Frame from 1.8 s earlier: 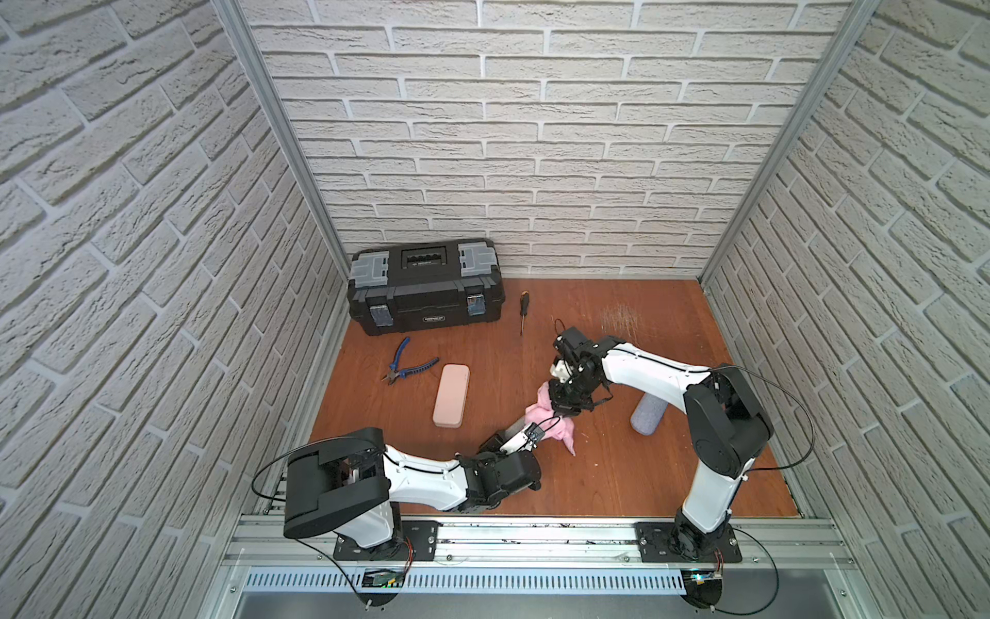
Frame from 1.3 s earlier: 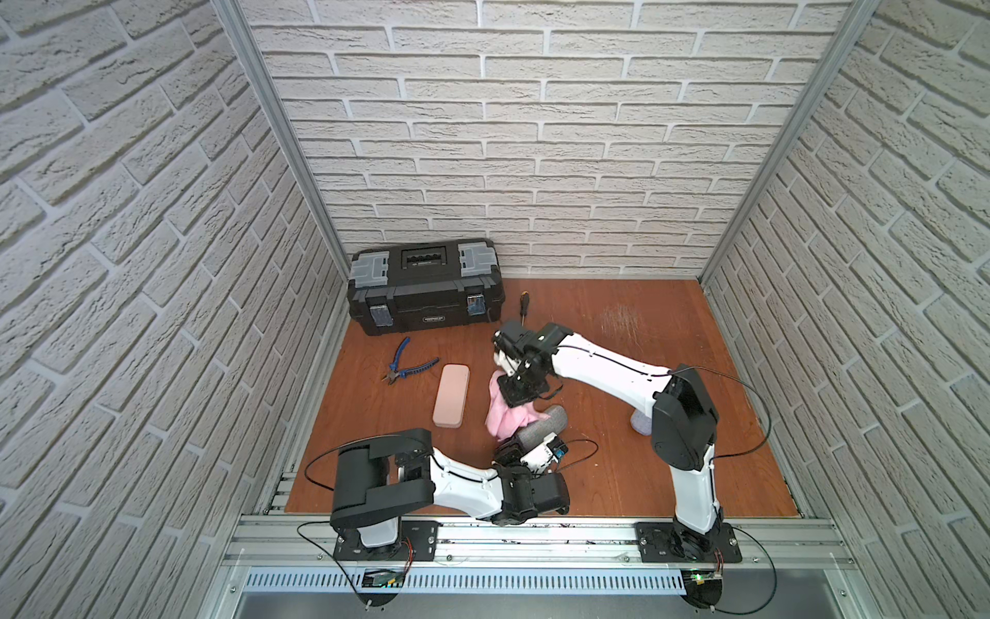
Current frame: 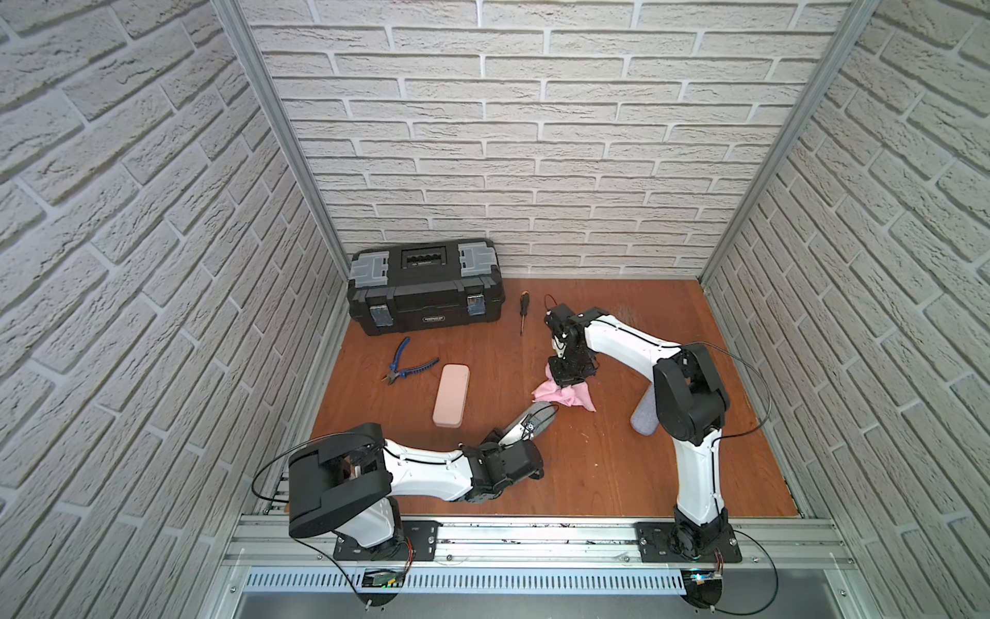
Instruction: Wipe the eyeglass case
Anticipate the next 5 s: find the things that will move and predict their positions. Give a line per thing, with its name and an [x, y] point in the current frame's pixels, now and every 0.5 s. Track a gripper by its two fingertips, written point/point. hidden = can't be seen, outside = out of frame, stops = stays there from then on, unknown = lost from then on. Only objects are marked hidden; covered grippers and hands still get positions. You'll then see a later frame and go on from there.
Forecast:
pink cloth: [565, 392] [569, 422] [537, 453] [569, 404] [563, 405] [534, 443] [563, 412] [532, 441] [546, 390] [568, 391] [567, 391]
grey eyeglass case: [531, 424] [527, 421] [518, 419] [526, 416] [524, 412] [520, 405] [515, 406] [511, 403] [527, 417] stops
robot's left gripper: [500, 433]/[519, 449] [504, 436]/[524, 450] [500, 434]/[521, 445] [509, 438]/[528, 438] [510, 437]/[526, 431] [511, 431]/[526, 424] [504, 435]/[520, 429] [504, 433]/[520, 427] [506, 437]/[526, 444] stops
robot's right gripper: [563, 387]/[566, 386] [562, 419]/[565, 419] [526, 445]/[530, 446] [573, 399]/[577, 400] [559, 400]/[563, 400] [533, 436]/[536, 437] [566, 383]/[570, 383] [524, 442]/[527, 442] [562, 373]/[565, 374] [562, 398]/[566, 399] [540, 410]/[544, 411]

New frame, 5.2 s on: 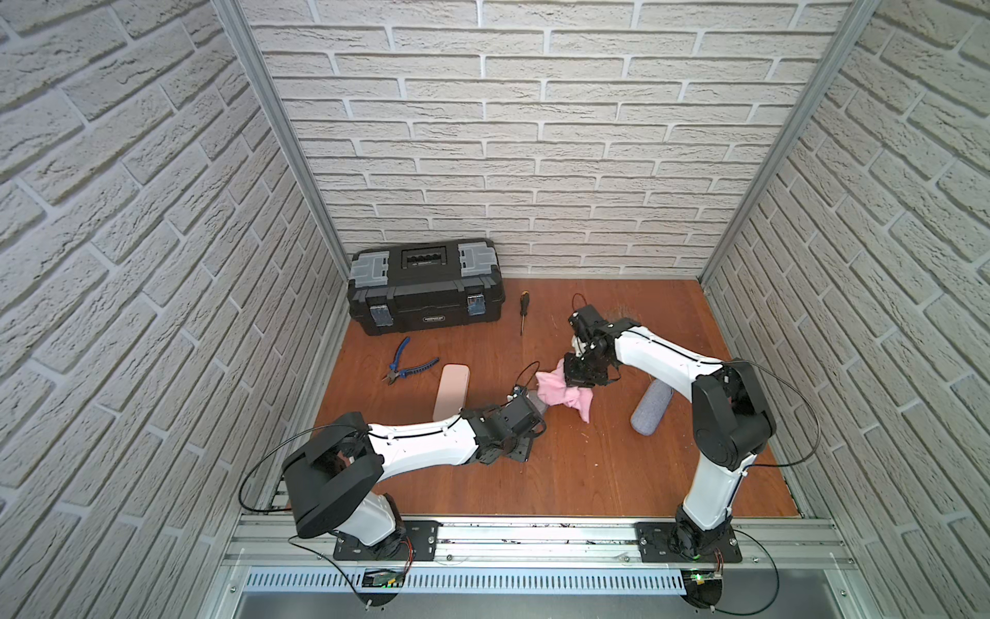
pink cloth: [565, 390] [606, 377] [620, 382] [617, 376] [592, 365] [569, 358] [554, 374] [539, 390] [533, 398] [536, 399] [551, 401]
grey eyeglass case: [526, 418] [576, 402] [595, 402] [609, 413] stops
pink eyeglass case: [450, 395] [450, 395] [450, 395] [450, 395] [450, 395] [450, 395] [450, 395] [450, 395] [451, 395] [454, 396] [487, 412]
robot's left gripper: [506, 435]/[528, 442] [557, 414]/[579, 420] [577, 419]/[598, 425] [591, 426]/[617, 436] [578, 423]/[609, 434] [473, 394]/[507, 395] [438, 401]/[472, 402] [436, 402]/[468, 404] [436, 401]/[469, 402] [436, 406]/[467, 407] [474, 412]/[498, 423]
robot's right gripper: [567, 385]/[571, 385] [608, 370]/[611, 372] [618, 375]/[621, 377] [611, 368]/[614, 370] [595, 353]/[599, 354] [563, 359]/[567, 359] [534, 390]/[538, 389] [537, 390]/[540, 390] [539, 391]/[542, 391] [543, 395]/[546, 395] [552, 391]/[556, 391]

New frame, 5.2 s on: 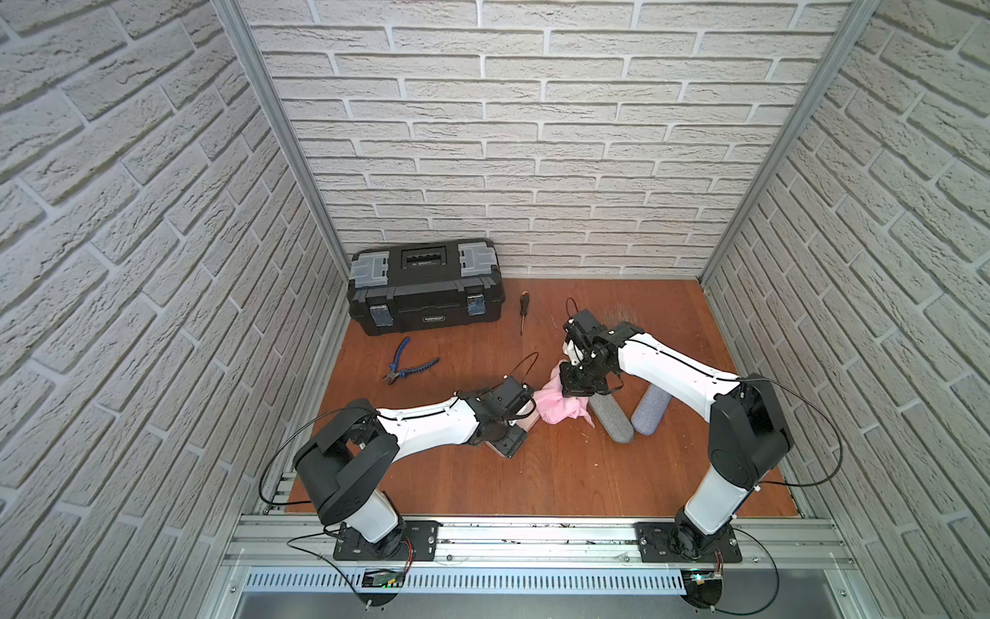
pink cloth: [562, 401] [554, 403] [547, 406] [543, 410] [529, 415] [522, 408] [557, 385] [510, 419] [524, 393] [541, 383] [545, 401]
robot's right gripper: [565, 394]/[568, 394] [557, 401]/[561, 401] [551, 398]/[555, 397] [530, 426]/[533, 426] [527, 405]/[531, 405] [547, 382]/[551, 381] [558, 377]/[561, 377] [508, 422]/[511, 420] [521, 396]/[524, 395] [553, 381]/[556, 380] [530, 406]/[533, 404]

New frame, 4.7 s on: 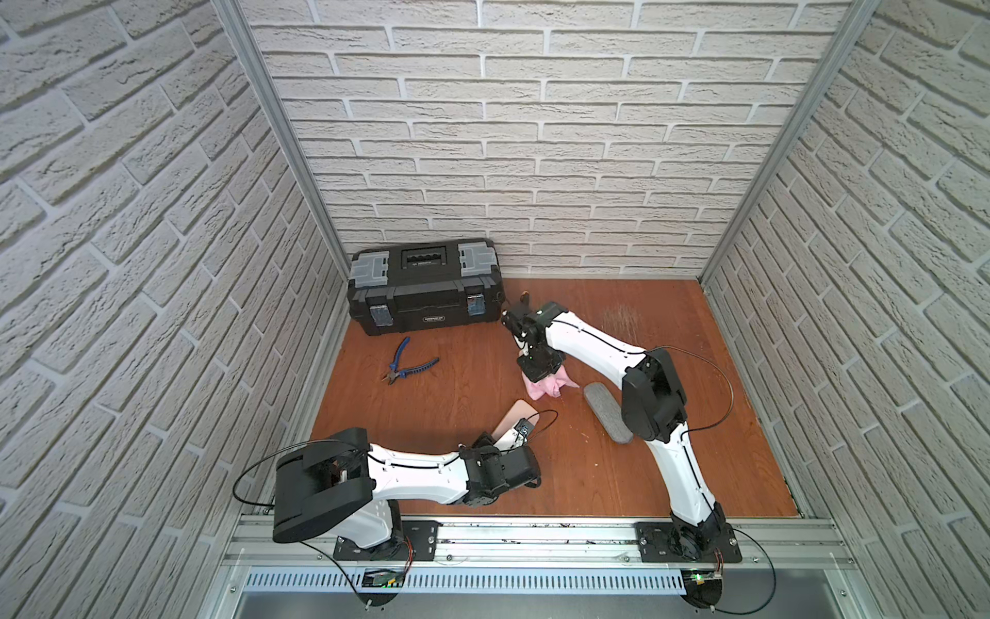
pink cloth: [548, 379] [545, 410] [549, 429] [530, 458] [532, 446] [534, 430] [535, 408] [520, 419] [556, 419] [548, 408] [532, 384]
robot's left gripper: [488, 439]/[510, 458] [486, 443]/[510, 458] [486, 444]/[511, 458] [485, 439]/[510, 453] [493, 442]/[517, 457] [486, 445]/[510, 461] [486, 444]/[510, 460] [484, 445]/[508, 462] [484, 443]/[514, 459] [500, 454]/[532, 470] [519, 427]/[549, 442]
robot's right gripper: [541, 377]/[544, 375] [539, 415]/[542, 414] [533, 420]/[536, 421] [514, 449]/[518, 450] [548, 396]/[551, 397] [517, 436]/[520, 436] [547, 394]/[550, 394] [525, 408]/[528, 409] [568, 404]/[572, 404] [532, 397]/[535, 397] [527, 376]/[531, 376]

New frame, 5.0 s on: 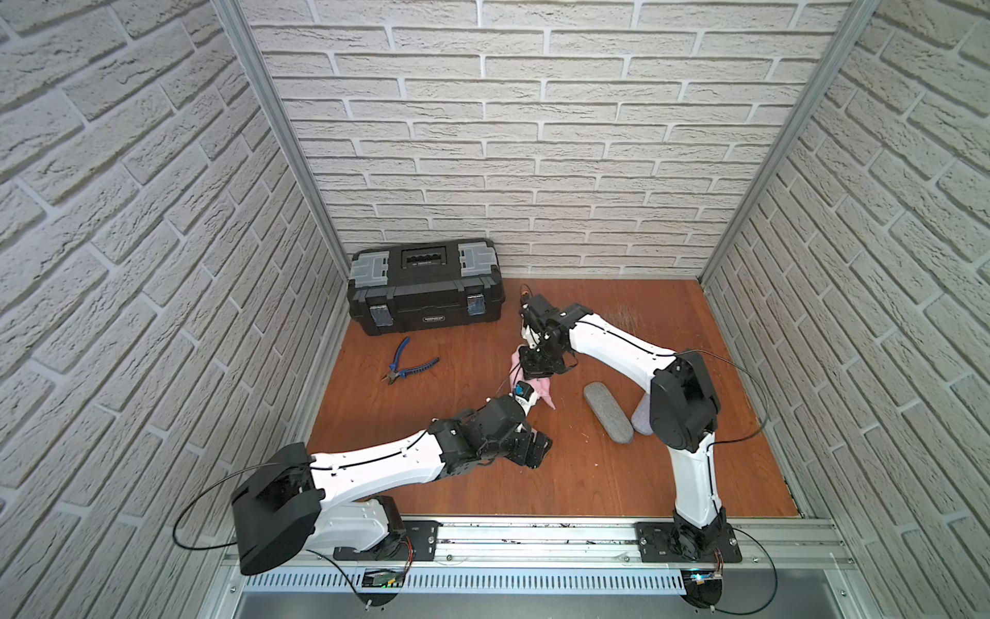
pink cloth: [532, 384] [544, 416] [556, 448] [562, 436] [566, 410] [569, 398] [568, 398] [553, 407] [539, 413] [557, 393] [543, 399]
robot's left gripper: [518, 427]/[549, 442] [472, 399]/[504, 401] [485, 409]/[514, 410] [480, 425]/[508, 425] [485, 441]/[516, 446] [488, 416]/[519, 434] [490, 419]/[519, 438] [488, 426]/[515, 443] [491, 428]/[514, 444] stops
robot's right gripper: [527, 376]/[531, 376] [580, 427]/[584, 426] [559, 460]/[563, 460] [552, 429]/[555, 429] [555, 396]/[559, 396] [565, 386]/[568, 386] [564, 388]/[567, 388] [559, 388]/[562, 388] [528, 412]/[531, 413] [545, 385]/[548, 385] [556, 378]/[560, 378]

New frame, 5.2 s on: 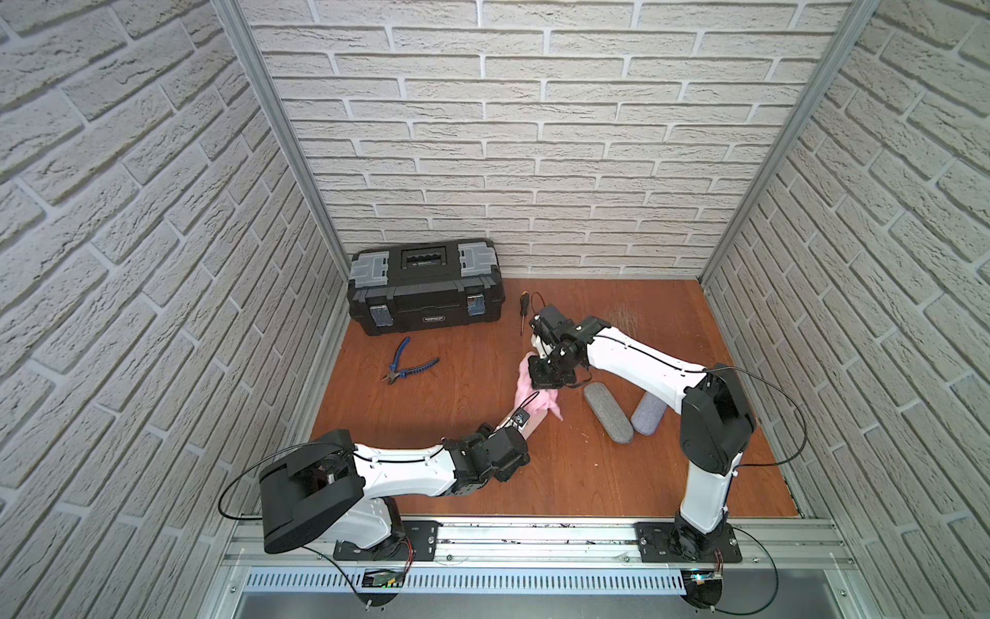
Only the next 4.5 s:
pink cloth: [537, 390] [563, 392] [560, 385] [516, 414] [539, 398] [517, 412] [535, 386] [546, 391] [548, 407] [541, 410]
robot's right gripper: [534, 387]/[538, 387] [559, 383]/[563, 383] [541, 394]/[544, 394] [496, 407]/[499, 405] [542, 395]/[545, 395] [492, 434]/[495, 433] [550, 376]/[554, 375] [529, 404]/[532, 403] stops

